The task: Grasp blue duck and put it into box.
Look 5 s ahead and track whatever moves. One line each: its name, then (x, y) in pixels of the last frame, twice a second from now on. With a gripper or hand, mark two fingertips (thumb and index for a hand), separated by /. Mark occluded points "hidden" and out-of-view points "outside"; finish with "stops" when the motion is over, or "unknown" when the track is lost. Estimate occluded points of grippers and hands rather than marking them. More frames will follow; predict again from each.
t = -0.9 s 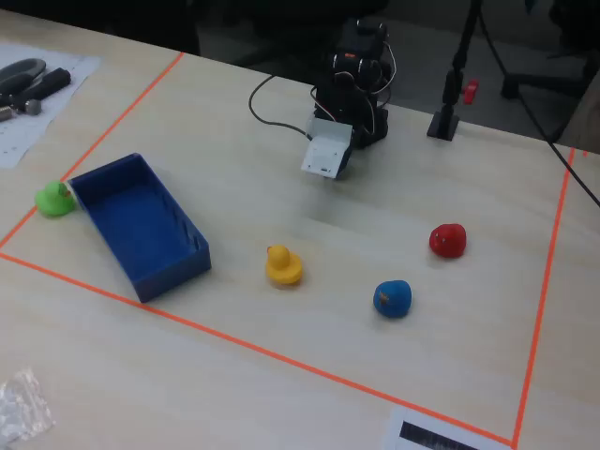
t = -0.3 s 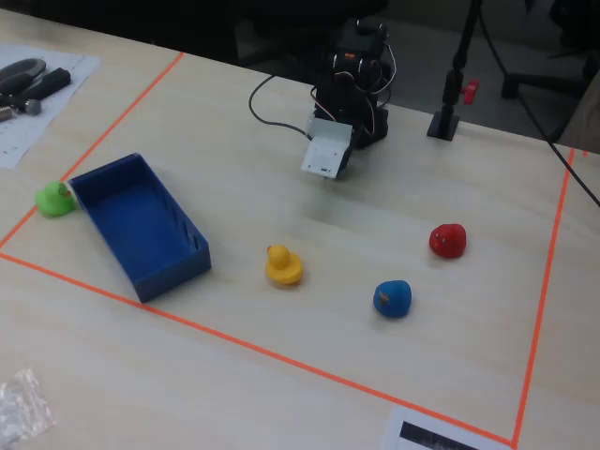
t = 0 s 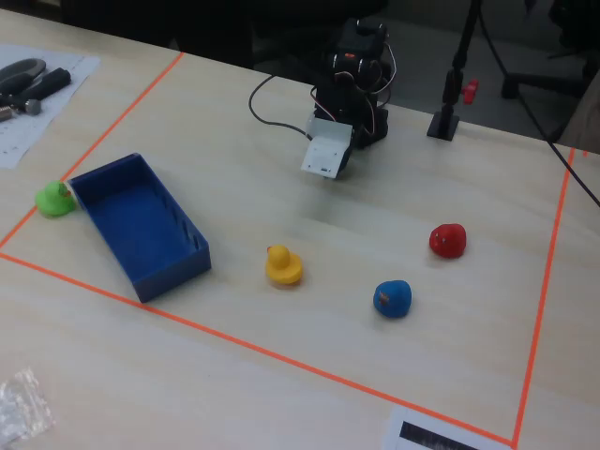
blue rubber duck: (393, 298) (393, 298) (393, 298) (393, 298) (393, 298) (393, 298) (393, 298) (393, 298) (391, 299) (374, 294) (309, 248)
gripper: (328, 179)/(328, 179) (327, 179)/(327, 179) (327, 179)/(327, 179) (326, 178)/(326, 178) (343, 188)/(355, 188) (369, 260)/(416, 257) (372, 281)/(431, 278) (359, 298)/(417, 299) (363, 307)/(414, 307) (372, 308)/(384, 308) (291, 229)/(302, 230)

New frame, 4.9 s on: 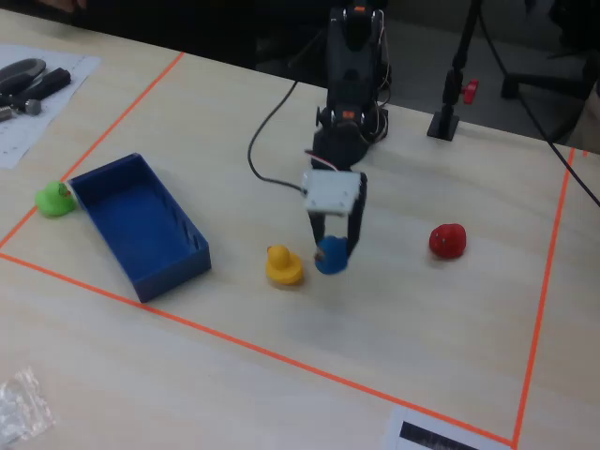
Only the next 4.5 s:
blue rubber duck: (331, 255) (221, 220) (132, 198) (133, 224) (135, 236) (136, 249) stops
human hand: (82, 8)/(71, 11) (82, 8)/(71, 11) (82, 8)/(71, 11) (81, 7)/(70, 10) (82, 6)/(70, 9) (82, 5)/(71, 9) outside outside outside (124, 18)/(112, 22)
gripper: (324, 262)/(335, 263) (151, 167)/(155, 171) (142, 207)/(144, 212) (137, 214)/(144, 228) (117, 171)/(122, 183) (250, 184)/(250, 184) (321, 185)/(321, 185) (328, 179)/(328, 179) stops

